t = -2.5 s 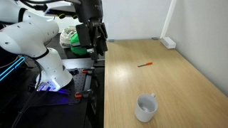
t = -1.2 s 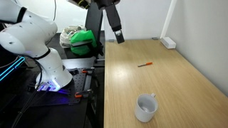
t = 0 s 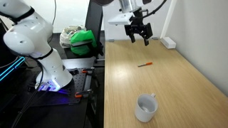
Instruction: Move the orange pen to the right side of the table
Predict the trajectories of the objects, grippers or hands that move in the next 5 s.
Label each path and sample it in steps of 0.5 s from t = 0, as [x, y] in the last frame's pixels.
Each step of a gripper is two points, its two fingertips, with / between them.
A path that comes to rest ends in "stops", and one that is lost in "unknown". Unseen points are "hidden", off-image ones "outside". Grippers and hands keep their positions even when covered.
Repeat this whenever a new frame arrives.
gripper: [147, 44]/[134, 42] [150, 49]/[139, 45] [152, 52]/[142, 47] [152, 58]/[144, 52] [152, 58]/[144, 52] [152, 59]/[144, 54] [151, 62]/[143, 56] [152, 65]/[145, 59] [152, 65]/[147, 61] [150, 64]/[149, 63] [150, 64]/[149, 63]

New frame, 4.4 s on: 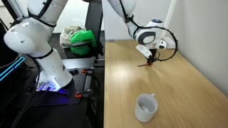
orange and gray pen: [145, 65] [146, 65] [152, 66] [159, 66] [166, 66] [176, 70] [185, 73] [192, 82] [196, 93] [197, 103] [192, 112]
gripper: [150, 64]/[148, 63] [150, 64]/[149, 63] [152, 63]/[151, 62] [160, 63]/[159, 62] [172, 66]/[171, 65] [183, 68]/[182, 66] [193, 75]/[192, 73] [199, 85]/[199, 83] [204, 97]/[204, 95] [205, 109]/[206, 107] [204, 115]/[205, 111]

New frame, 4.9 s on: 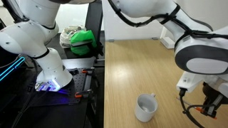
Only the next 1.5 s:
orange and gray pen: [197, 108] [180, 122] [179, 123] [179, 124]
gripper: [205, 114]/[206, 112] [202, 117]/[205, 106] [196, 103]/[198, 89] [192, 93]/[192, 80]

